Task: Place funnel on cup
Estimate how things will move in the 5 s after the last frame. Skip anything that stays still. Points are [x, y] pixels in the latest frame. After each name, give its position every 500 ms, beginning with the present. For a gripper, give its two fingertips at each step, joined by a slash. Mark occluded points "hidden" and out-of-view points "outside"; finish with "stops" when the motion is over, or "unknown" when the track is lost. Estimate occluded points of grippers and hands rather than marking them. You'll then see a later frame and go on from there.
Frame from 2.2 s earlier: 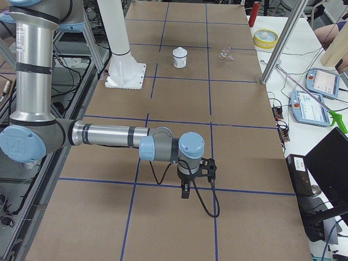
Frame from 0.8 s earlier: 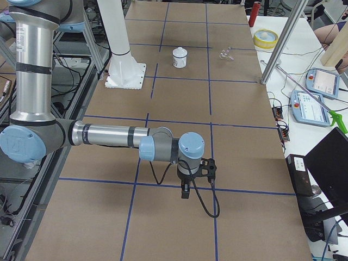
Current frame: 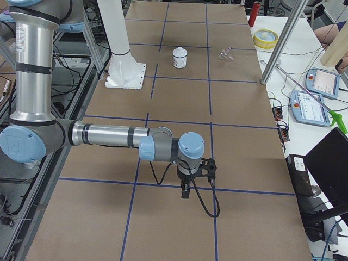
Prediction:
white round lid: [180, 52] [180, 52] [180, 52] [180, 52] [180, 52] [180, 52] [180, 52] [180, 52] [180, 51] [179, 48] [179, 45]
robot's left gripper: outside [202, 11]/[202, 15] [198, 29]/[199, 33] [189, 38]/[190, 44] [183, 44]/[183, 50] [180, 48]/[180, 52] [179, 48]/[180, 52] [179, 49]/[179, 52] [179, 49]/[179, 52] [179, 46]/[179, 49] [180, 38]/[180, 41]

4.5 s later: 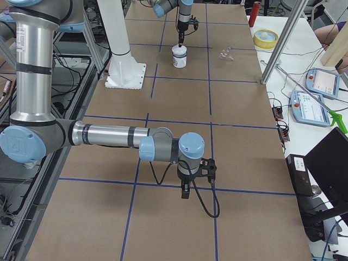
white round lid: [179, 48] [179, 45] [179, 41] [179, 39] [180, 43] [180, 47] stops
robot's left gripper: [179, 46]/[179, 49] [179, 38]/[180, 41] [179, 36]/[180, 38] [178, 36]/[178, 38] [178, 40]/[179, 43] [179, 46]/[179, 48] [179, 47]/[179, 49] [179, 47]/[179, 49] [179, 45]/[179, 50] [185, 39]/[187, 44] [196, 35]/[202, 37]

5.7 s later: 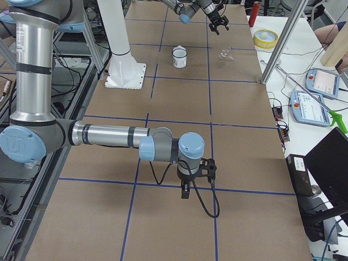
clear funnel: [226, 54] [226, 54] [226, 54] [226, 54] [226, 54] [227, 52] [228, 49] [221, 47] [207, 44] [195, 42] [186, 42]
robot's left gripper: [217, 37]/[225, 32] [220, 42]/[228, 37] [220, 46]/[229, 41] [222, 49]/[230, 44] [224, 50]/[231, 46] [227, 50]/[230, 49] [229, 48]/[229, 48] [231, 39]/[231, 39] [218, 35]/[218, 35] [198, 44]/[198, 44] [190, 44]/[190, 44]

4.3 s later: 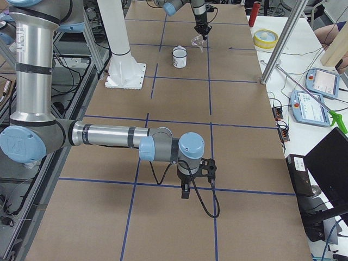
clear funnel: [198, 42] [189, 42] [182, 43] [180, 47] [179, 50] stops
robot's left gripper: [204, 41]/[204, 41] [191, 45]/[191, 45] [186, 46]/[186, 46] [181, 50]/[182, 51] [183, 54]/[183, 55] [182, 55]/[183, 56] [181, 51]/[186, 57] [194, 35]/[198, 41] [207, 11]/[210, 17] outside outside

